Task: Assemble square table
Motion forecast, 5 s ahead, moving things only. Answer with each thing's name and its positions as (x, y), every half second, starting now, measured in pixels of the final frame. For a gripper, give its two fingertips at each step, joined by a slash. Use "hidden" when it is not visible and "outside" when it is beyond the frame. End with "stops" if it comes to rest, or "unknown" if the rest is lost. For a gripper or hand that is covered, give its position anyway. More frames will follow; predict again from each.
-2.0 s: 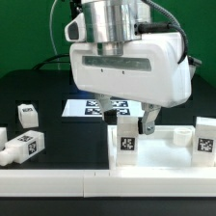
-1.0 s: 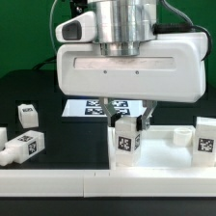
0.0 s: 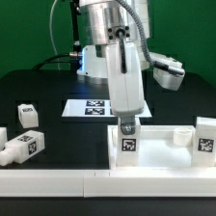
gripper: (127, 126)/(128, 132) (132, 126)/(124, 131) (133, 119)/(132, 131) (121, 120)/(146, 130) (109, 125)/(149, 131) (122, 126)/(136, 130) (128, 124)/(133, 130) (132, 125)/(128, 131) (139, 106)/(132, 117) (149, 95)/(141, 107) (164, 79)/(161, 90)

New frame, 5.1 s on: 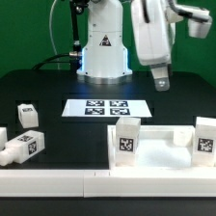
white square tabletop: (161, 151) (161, 151) (161, 151) (161, 151) (161, 151) (161, 151) (161, 151) (161, 151) (161, 151) (160, 151) (149, 142)
white table leg: (205, 142) (205, 142) (205, 142) (205, 142) (205, 142) (205, 142) (205, 142) (205, 142) (205, 142) (204, 141) (195, 131)
gripper: (167, 77)/(166, 88) (165, 81)/(163, 92) (154, 106)/(151, 116) (156, 108)/(157, 125) (154, 114)/(152, 128) (151, 119)/(146, 130) (153, 116)/(161, 131) (152, 119)/(161, 134) (151, 129)/(157, 140) (152, 134)/(153, 135) (134, 120)/(135, 121)

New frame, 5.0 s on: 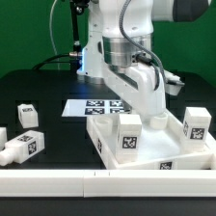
white square tabletop: (149, 142) (139, 139) (136, 138) (137, 137) (133, 132) (126, 127) (124, 130) (136, 137) (139, 140) (148, 144) (157, 148)
white table leg: (129, 139) (139, 137) (160, 132) (174, 126) (174, 118) (171, 108) (164, 104) (167, 107) (166, 109) (172, 112) (180, 116)
white table leg: (195, 131) (188, 121) (180, 110) (165, 105) (146, 103) (128, 100) hidden (105, 109) (104, 109) (109, 112) (117, 116)
gripper: (134, 120)/(135, 121) (121, 121)/(123, 122) (101, 121)/(104, 122) (90, 128)/(93, 128) (88, 129)/(91, 128) (92, 131)/(94, 130) (117, 138)/(118, 137) (118, 140)/(118, 138) (133, 150)/(133, 149) (138, 153)/(138, 152) (164, 165)/(163, 163)

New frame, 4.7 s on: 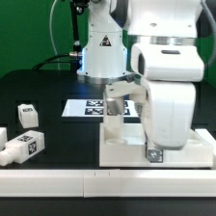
white square tabletop: (155, 146) (159, 149) (161, 151) stops
white table leg: (177, 113) (182, 118) (184, 120) stops
white table leg: (114, 114) (120, 118) (122, 119) stops
gripper: (153, 159)/(152, 157) (163, 167)/(163, 165) (162, 171)/(159, 162) (157, 145)/(169, 131) (140, 138)/(150, 124) (112, 129)/(108, 114) (73, 133)/(58, 115) (61, 143)/(38, 124) (23, 141)/(3, 121) (39, 156)/(21, 136) (37, 154)/(19, 133)

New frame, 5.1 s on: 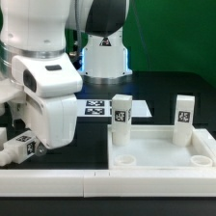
white table leg: (21, 148) (21, 148) (21, 148) (21, 145) (27, 134) (49, 109) (57, 106) (64, 102) (66, 108) (68, 113) (70, 117)
gripper: (35, 151)/(18, 131) (21, 148)/(6, 127) (29, 158)/(14, 136) (29, 153)/(23, 142) (33, 134)/(32, 125) (43, 116)/(49, 109) (54, 105)/(66, 103) (55, 106)/(69, 104) (58, 112)/(71, 113) (63, 118)/(75, 119) (64, 119)/(77, 121)

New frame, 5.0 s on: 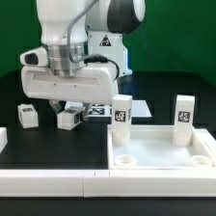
white table leg: (70, 117) (70, 117) (70, 117) (70, 117) (71, 118) (71, 115) (69, 107) (77, 98) (91, 99) (108, 100) (145, 95)
gripper: (64, 119)/(77, 121) (54, 105)/(83, 106) (53, 110)/(80, 112) (55, 112)/(83, 115) (60, 114)/(87, 118) (68, 115)/(80, 117) (62, 104)/(75, 104) (61, 98)/(75, 97) (93, 93)/(112, 92) (95, 94)/(114, 94) (135, 90)/(156, 88)

